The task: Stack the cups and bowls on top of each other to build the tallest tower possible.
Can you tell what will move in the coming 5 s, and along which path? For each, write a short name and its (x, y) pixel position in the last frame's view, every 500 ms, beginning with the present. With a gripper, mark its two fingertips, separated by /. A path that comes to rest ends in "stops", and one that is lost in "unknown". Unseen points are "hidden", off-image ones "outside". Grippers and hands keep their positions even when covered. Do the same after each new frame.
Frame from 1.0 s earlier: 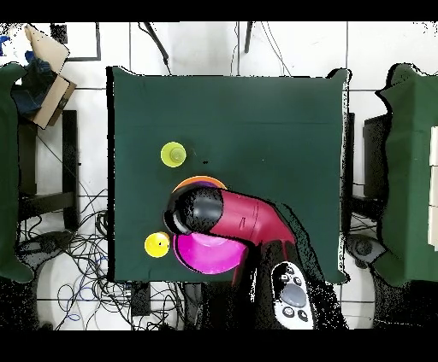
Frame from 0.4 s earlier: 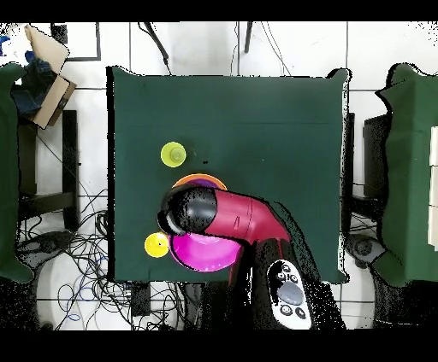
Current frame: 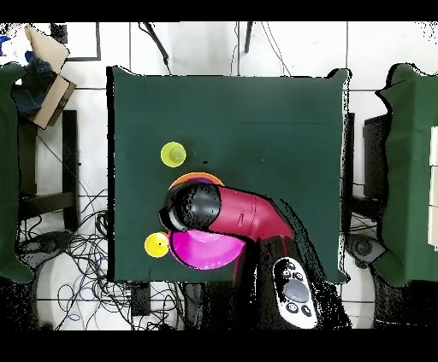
pink bowl: (205, 234) (213, 224) (219, 218) (221, 216) (222, 213) stops
gripper: (192, 208)/(192, 208) (200, 196)/(200, 196) (205, 188)/(205, 188) (208, 183)/(208, 183) (200, 171)/(209, 183) (197, 170)/(206, 183) (194, 170)/(203, 183) (194, 161)/(204, 175) (194, 156)/(205, 170) (201, 144)/(212, 159) (237, 99)/(249, 116)

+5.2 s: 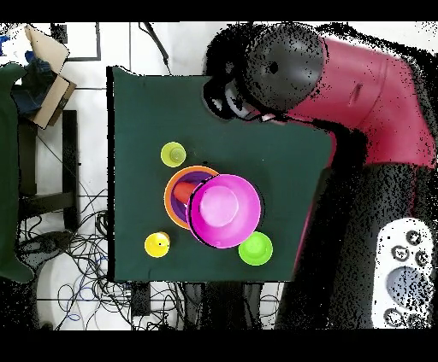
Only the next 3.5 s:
gripper: (250, 84)/(262, 101) (265, 53)/(276, 72) (270, 39)/(280, 56) (273, 31)/(283, 48) (268, 28)/(278, 45) (256, 18)/(267, 35) (215, 22)/(227, 37) (204, 30)/(216, 44)

